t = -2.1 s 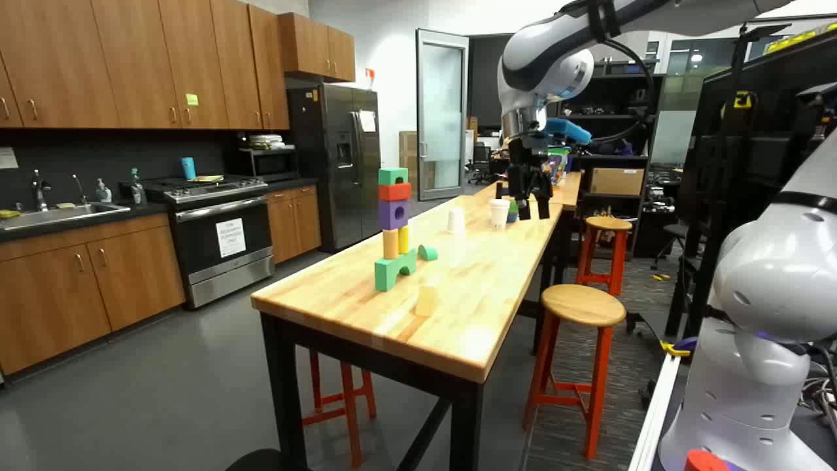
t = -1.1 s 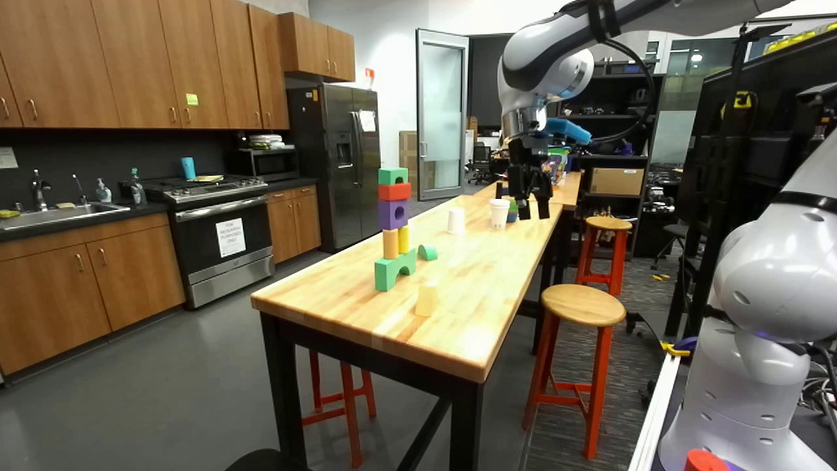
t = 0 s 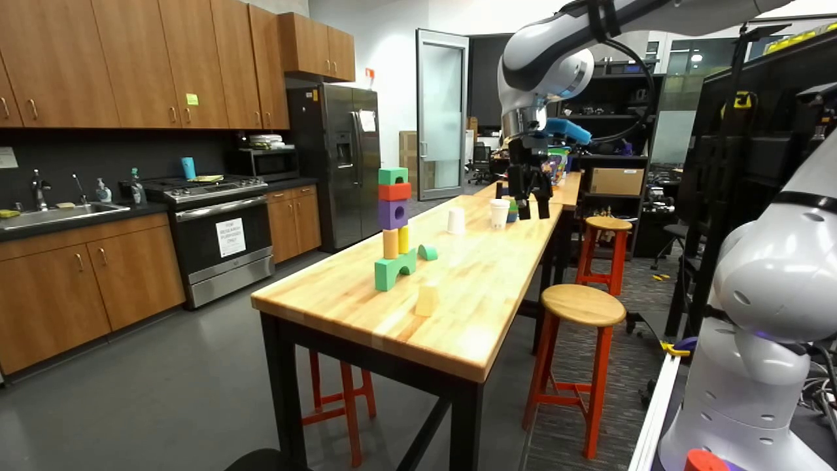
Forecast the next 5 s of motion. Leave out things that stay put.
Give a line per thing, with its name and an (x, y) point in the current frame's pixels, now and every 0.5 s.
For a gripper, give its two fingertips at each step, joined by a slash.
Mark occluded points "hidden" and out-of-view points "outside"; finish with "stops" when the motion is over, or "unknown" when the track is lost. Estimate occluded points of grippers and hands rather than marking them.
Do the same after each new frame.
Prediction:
gripper: (543, 222)/(525, 223) (543, 222)/(525, 223) (543, 222)/(525, 223) (543, 224)/(525, 226) (525, 245)/(507, 250) (501, 250)/(481, 257) (488, 247)/(466, 252) (476, 246)/(452, 248) (476, 234)/(452, 234) (474, 234)/(450, 235) (459, 214)/(436, 215)

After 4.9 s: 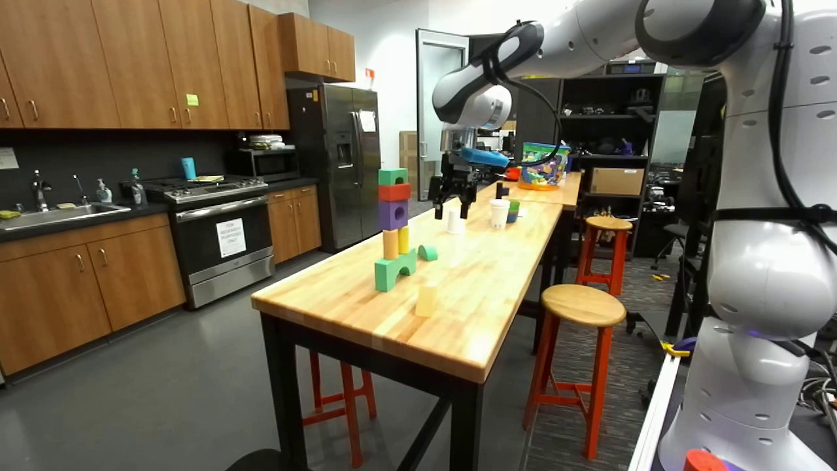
gripper: (462, 221)/(439, 221) (457, 211)/(433, 212) (454, 217)/(431, 218) (451, 219)/(427, 221) (445, 222)/(423, 224) (440, 231)/(417, 234) (440, 233)/(417, 236) (441, 234)/(419, 237) (441, 236)/(419, 239) stops

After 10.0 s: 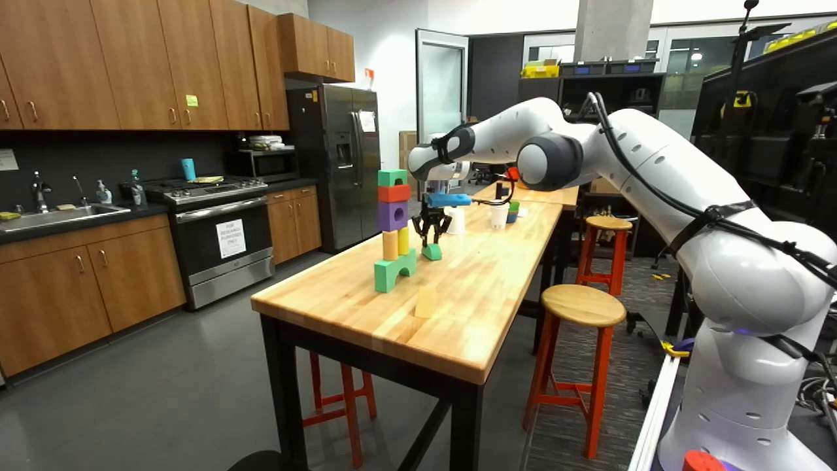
green half-round block: (432, 253) (435, 224) (438, 196) (441, 169) (442, 154) (442, 154) (435, 153) (417, 141) stops
gripper: (435, 245)/(425, 246) (438, 231)/(428, 231) (439, 194)/(430, 194) (443, 165)/(435, 165) (443, 149)/(435, 150) (443, 150)/(435, 150) (436, 147)/(428, 148) (422, 134)/(411, 134) stops

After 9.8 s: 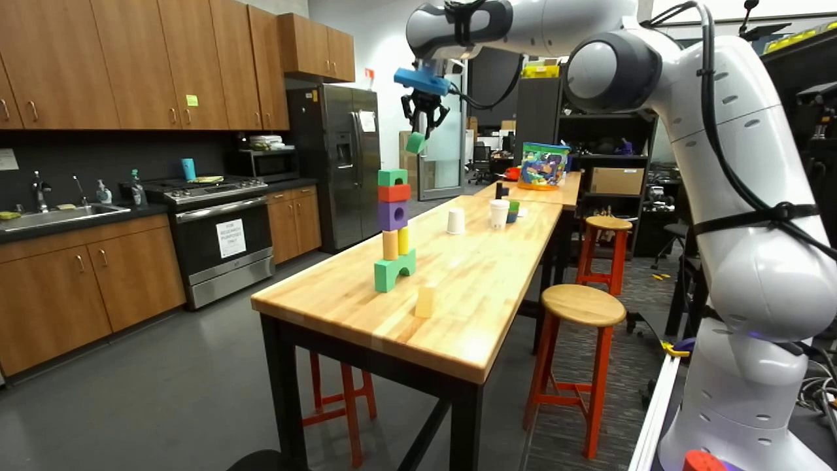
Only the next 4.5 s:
gripper: (426, 138)/(415, 134) (434, 139)/(422, 135) (428, 144)/(418, 138) (432, 146)/(422, 140) (439, 145)/(426, 140) (449, 140)/(435, 137) (449, 143)/(435, 140) (436, 140)/(423, 137) (422, 135)/(410, 132) (420, 135)/(408, 132)

